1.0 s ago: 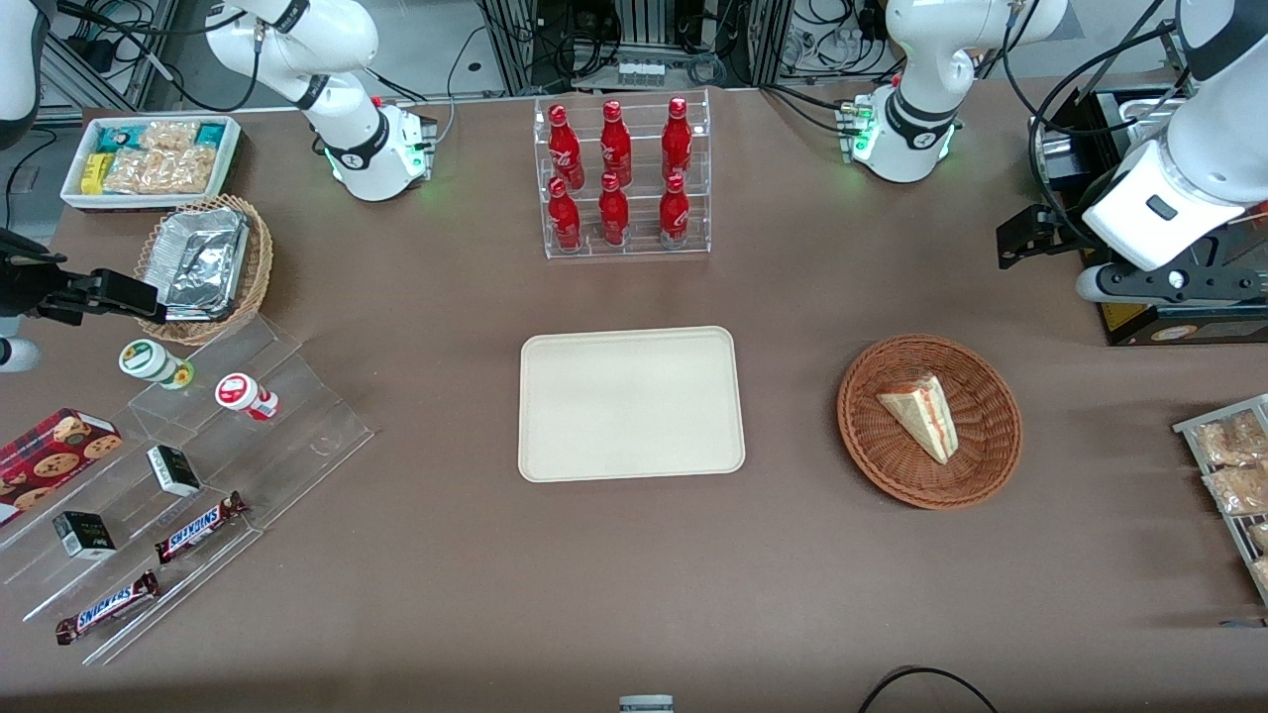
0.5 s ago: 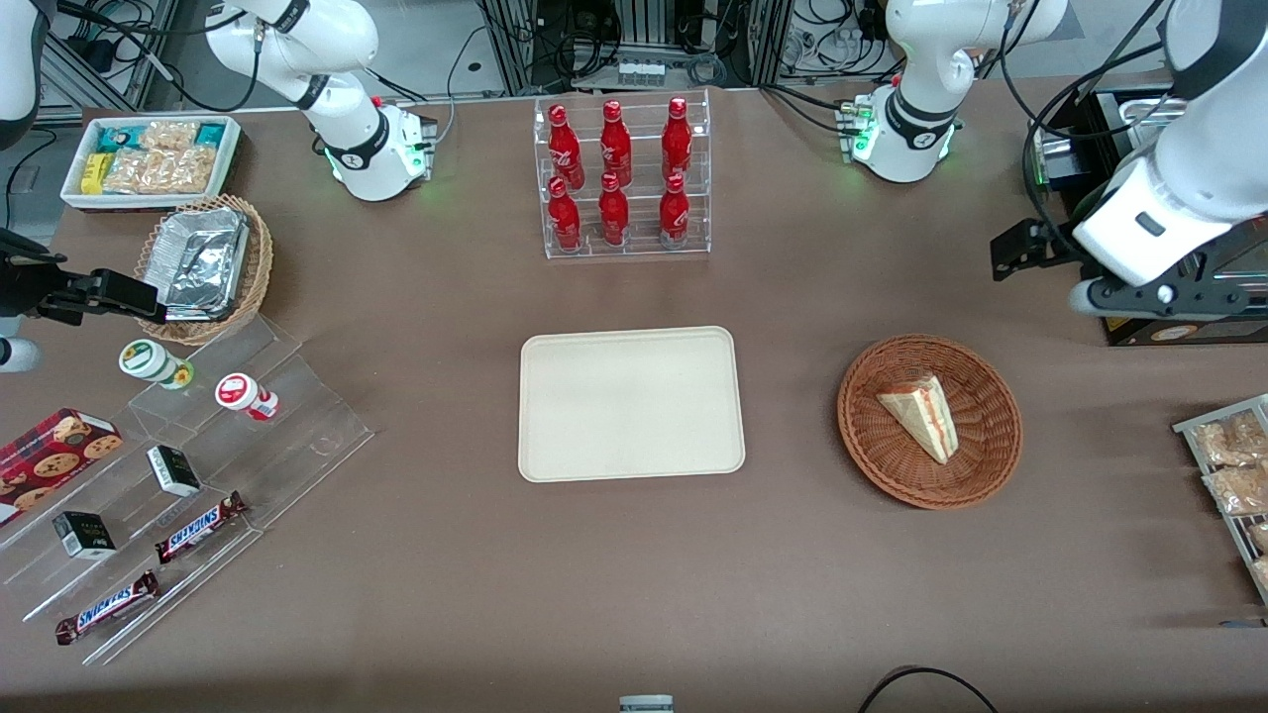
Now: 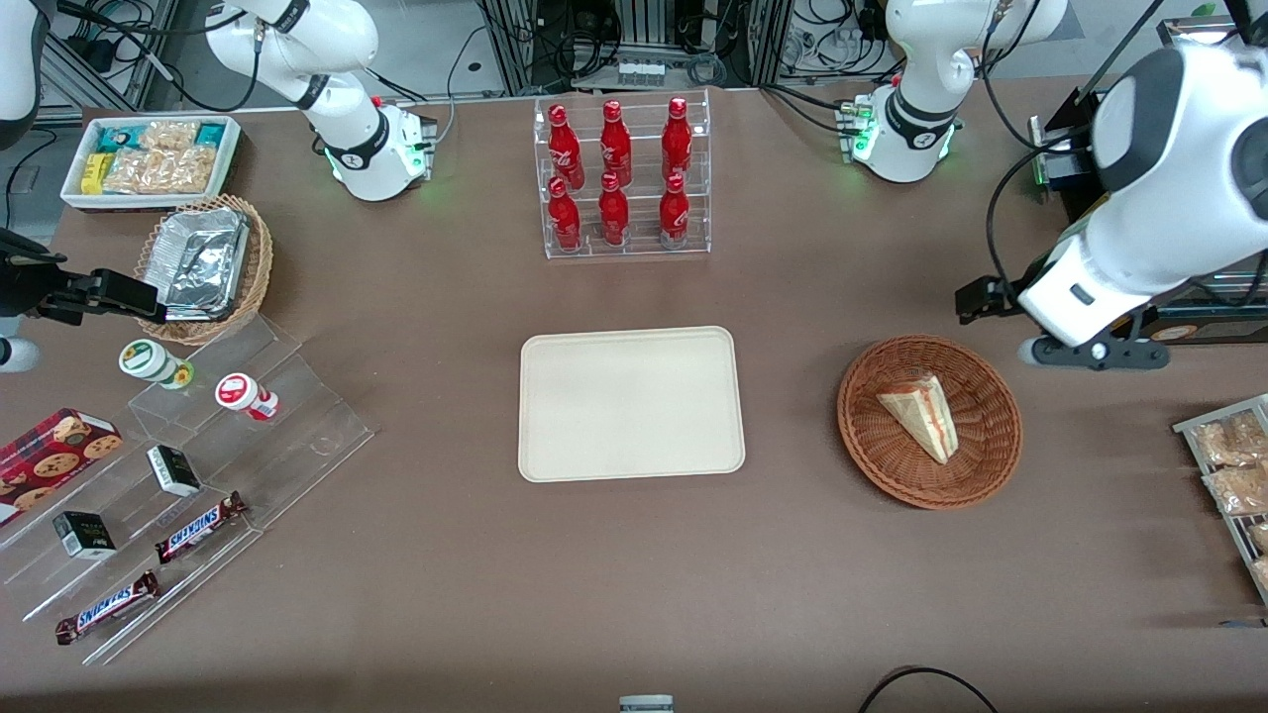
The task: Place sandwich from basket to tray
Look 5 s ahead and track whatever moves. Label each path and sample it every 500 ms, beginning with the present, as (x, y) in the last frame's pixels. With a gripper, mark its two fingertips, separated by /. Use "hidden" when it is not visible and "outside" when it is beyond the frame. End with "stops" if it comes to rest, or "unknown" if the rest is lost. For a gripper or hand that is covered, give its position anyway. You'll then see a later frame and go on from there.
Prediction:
triangular wrapped sandwich: (921, 416) (921, 416) (921, 416) (921, 416) (921, 416) (921, 416) (921, 416) (922, 416) (921, 415) (894, 406) (824, 399)
gripper: (965, 318)/(1037, 320) (934, 350)/(999, 352) (925, 365)/(986, 357) (917, 377)/(971, 360) (914, 384)/(965, 363) (907, 402)/(953, 376) (903, 408)/(947, 381) (912, 405)/(937, 389) (921, 401)/(933, 394) (904, 383)/(912, 380) (824, 366)/(833, 364)

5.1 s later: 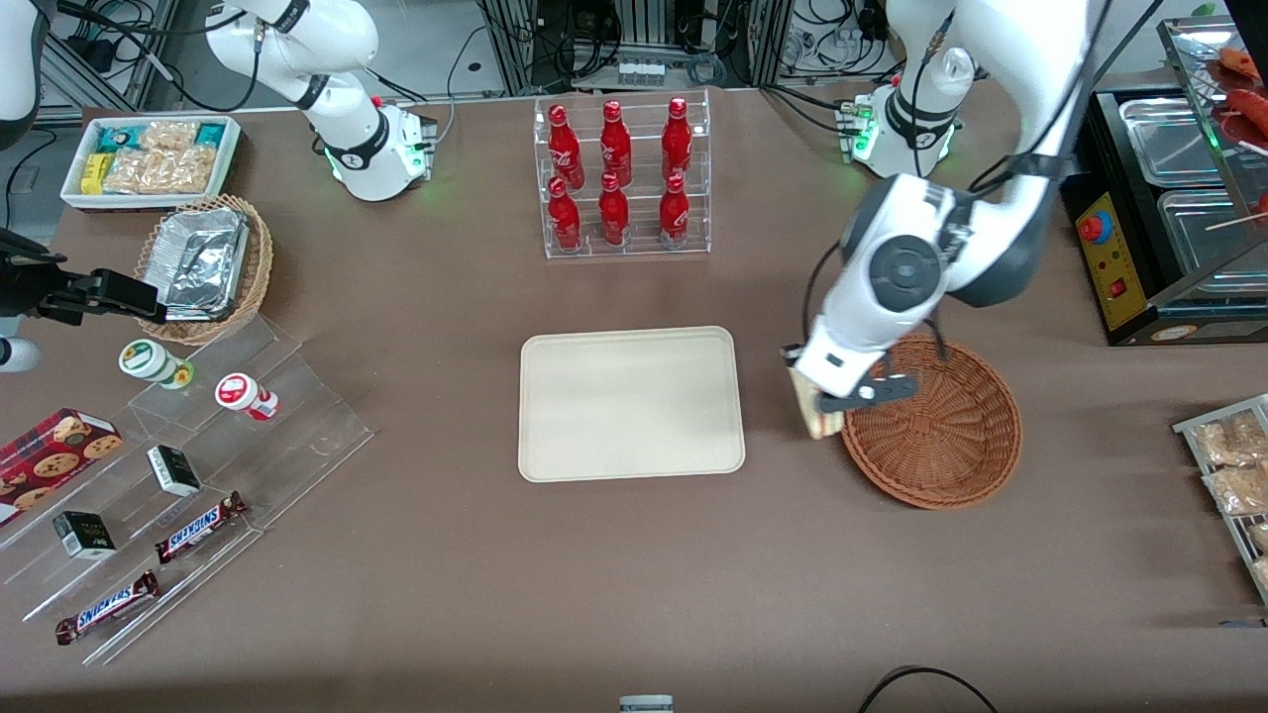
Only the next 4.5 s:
triangular wrapped sandwich: (816, 398) (712, 394) (656, 400) (636, 405) stops
gripper: (812, 364)/(822, 363) (712, 362)/(721, 361) (644, 366)/(653, 365) (625, 377)/(634, 376) (628, 379)/(636, 378) (615, 383)/(650, 378) (593, 387)/(648, 379) (633, 391)/(694, 383) (759, 401)/(826, 396) (843, 381)/(913, 382)

